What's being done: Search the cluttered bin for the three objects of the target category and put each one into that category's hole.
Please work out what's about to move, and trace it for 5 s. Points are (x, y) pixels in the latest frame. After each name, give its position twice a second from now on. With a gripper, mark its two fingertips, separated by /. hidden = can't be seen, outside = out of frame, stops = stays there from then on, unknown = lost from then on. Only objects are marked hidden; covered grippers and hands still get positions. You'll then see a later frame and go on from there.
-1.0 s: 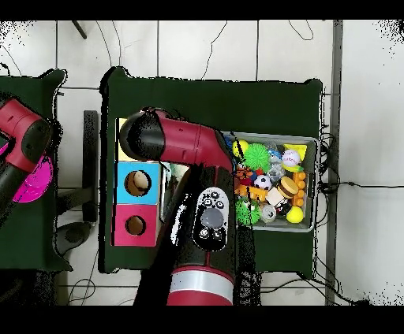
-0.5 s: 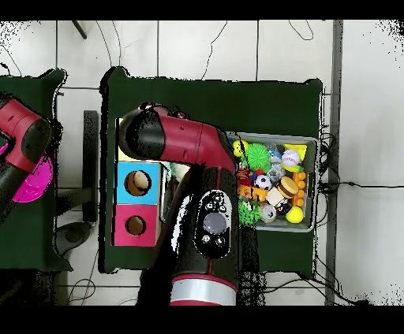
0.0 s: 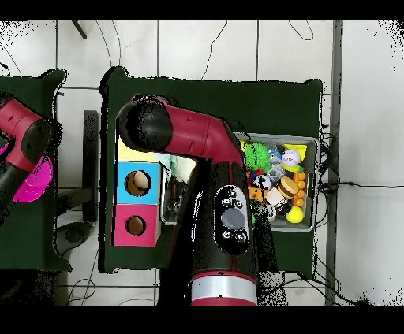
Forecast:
gripper: (154, 102)/(168, 107) (151, 118)/(151, 118) (143, 129)/(143, 129) (144, 136)/(144, 136) (147, 143)/(147, 143) (147, 146)/(147, 146) (147, 147)/(147, 147) (147, 148)/(147, 148) (144, 146)/(144, 146) (141, 137)/(141, 137) (139, 142)/(139, 142)

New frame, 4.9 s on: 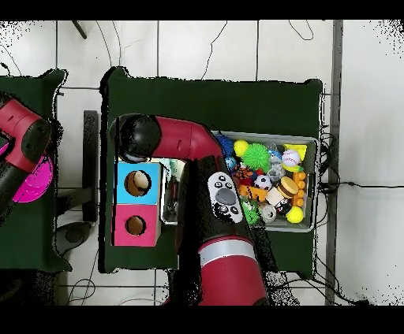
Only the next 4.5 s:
gripper: (139, 137)/(139, 137) (139, 148)/(139, 148) (138, 150)/(138, 150) (136, 142)/(136, 142) (137, 142)/(137, 142) (143, 148)/(143, 148) (145, 142)/(145, 142) (144, 129)/(144, 129) (155, 121)/(155, 121) (167, 126)/(167, 126)

